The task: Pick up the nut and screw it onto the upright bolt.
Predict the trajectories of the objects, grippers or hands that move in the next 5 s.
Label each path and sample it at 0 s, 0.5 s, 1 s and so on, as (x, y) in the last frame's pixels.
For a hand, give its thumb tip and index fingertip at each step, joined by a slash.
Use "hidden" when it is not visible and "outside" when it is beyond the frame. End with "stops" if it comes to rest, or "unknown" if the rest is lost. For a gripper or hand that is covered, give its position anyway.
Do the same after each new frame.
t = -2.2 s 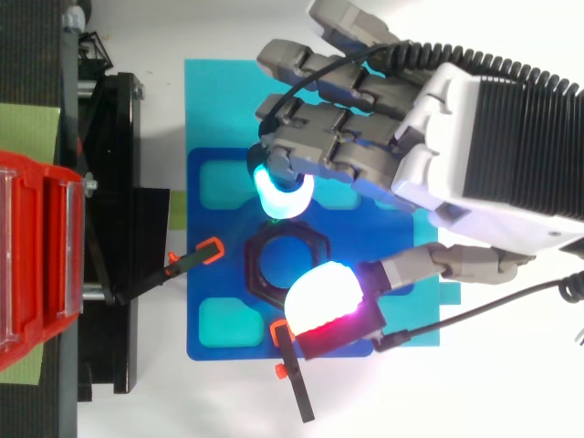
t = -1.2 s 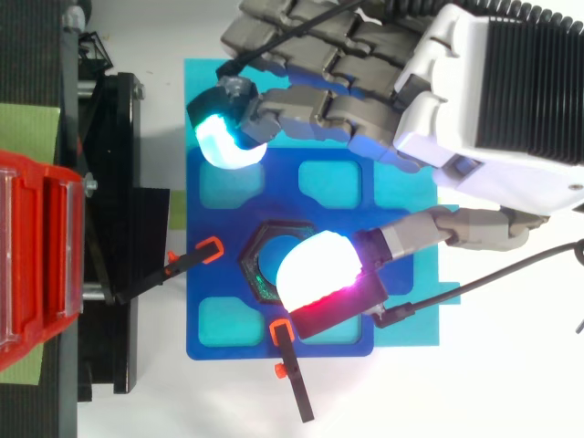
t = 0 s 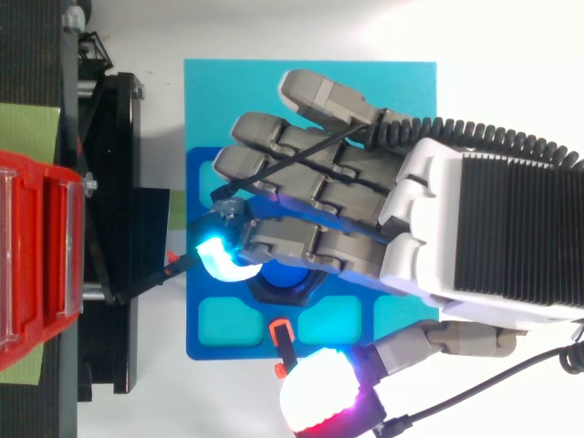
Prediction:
five-fingered robot hand: (294, 394)/(223, 269) (293, 387)/(226, 264) (293, 359)/(237, 245) (296, 331)/(263, 228) (298, 309)/(285, 217) (308, 288)/(305, 204) (329, 254)/(334, 177) (323, 287)/(275, 189) (296, 361)/(177, 236) (268, 413)/(165, 305) (270, 411)/(186, 300)

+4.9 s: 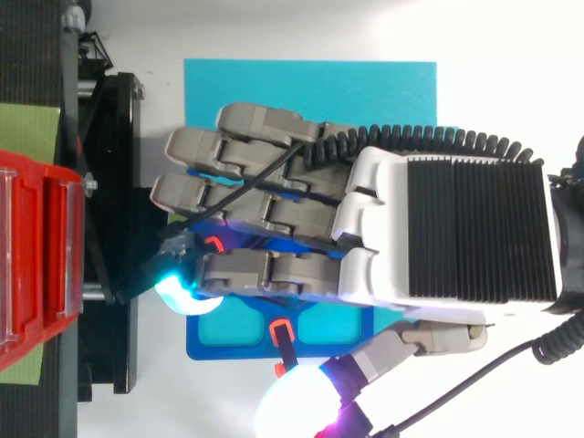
five-fingered robot hand: (269, 414)/(182, 304) (275, 399)/(201, 287) (279, 362)/(216, 259) (282, 316)/(242, 227) (285, 292)/(270, 211) (273, 337)/(211, 246) (257, 399)/(129, 293) (256, 428)/(116, 325) (265, 421)/(151, 323) (267, 411)/(175, 315) (262, 392)/(197, 299)

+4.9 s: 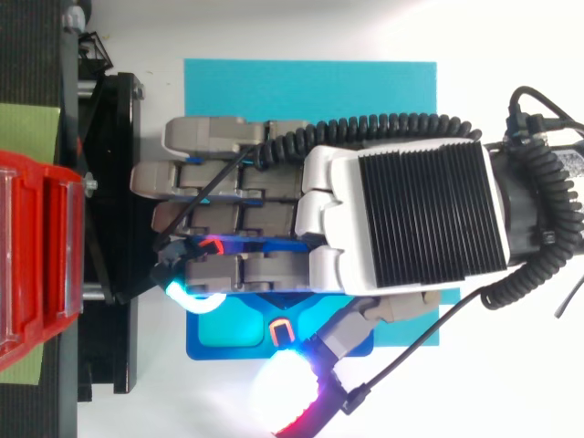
five-fingered robot hand: (263, 398)/(194, 303) (260, 370)/(209, 282) (255, 362)/(211, 278) (258, 345)/(211, 254) (267, 390)/(161, 302) (275, 408)/(144, 324) (282, 386)/(175, 306) (289, 365)/(206, 288) (292, 352)/(221, 279) (294, 344)/(227, 269) (302, 321)/(239, 228)

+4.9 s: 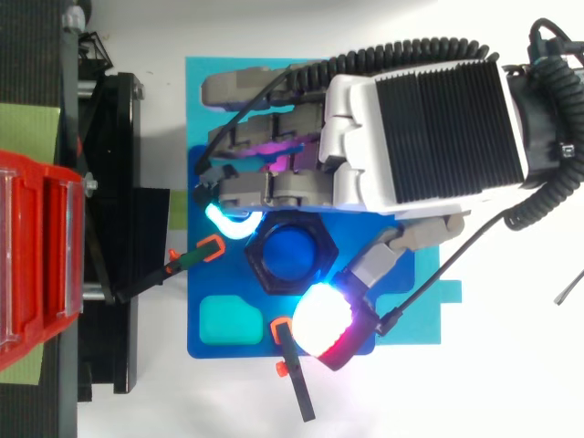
five-fingered robot hand: (302, 324)/(235, 230) (301, 309)/(252, 221) (306, 304)/(264, 216) (315, 307)/(273, 213) (318, 313)/(182, 202) (320, 339)/(217, 255) (321, 350)/(222, 268) (321, 324)/(236, 239) (323, 293)/(259, 207) (330, 300)/(235, 209) (333, 321)/(208, 226)

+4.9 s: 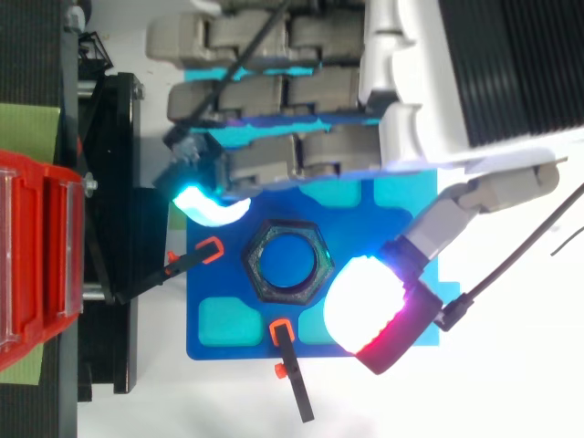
five-fingered robot hand: (337, 313)/(207, 216) (320, 354)/(209, 265) (309, 386)/(202, 299) (315, 375)/(214, 293) (318, 363)/(227, 285) (324, 347)/(249, 268) (332, 329)/(272, 250) (335, 322)/(267, 237) (327, 346)/(232, 260) (314, 380)/(193, 298) (309, 370)/(197, 288)

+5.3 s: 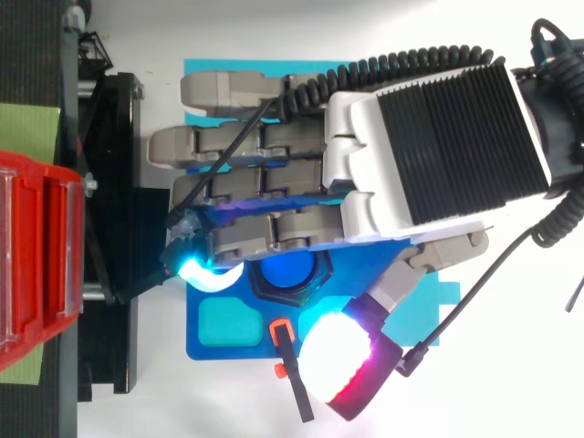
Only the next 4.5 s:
five-fingered robot hand: (310, 363)/(211, 283) (310, 360)/(226, 279) (314, 351)/(226, 273) (315, 338)/(233, 260) (316, 324)/(244, 243) (316, 310)/(255, 226) (316, 314)/(242, 229) (314, 329)/(214, 246) (312, 344)/(185, 263) (313, 340)/(198, 254)

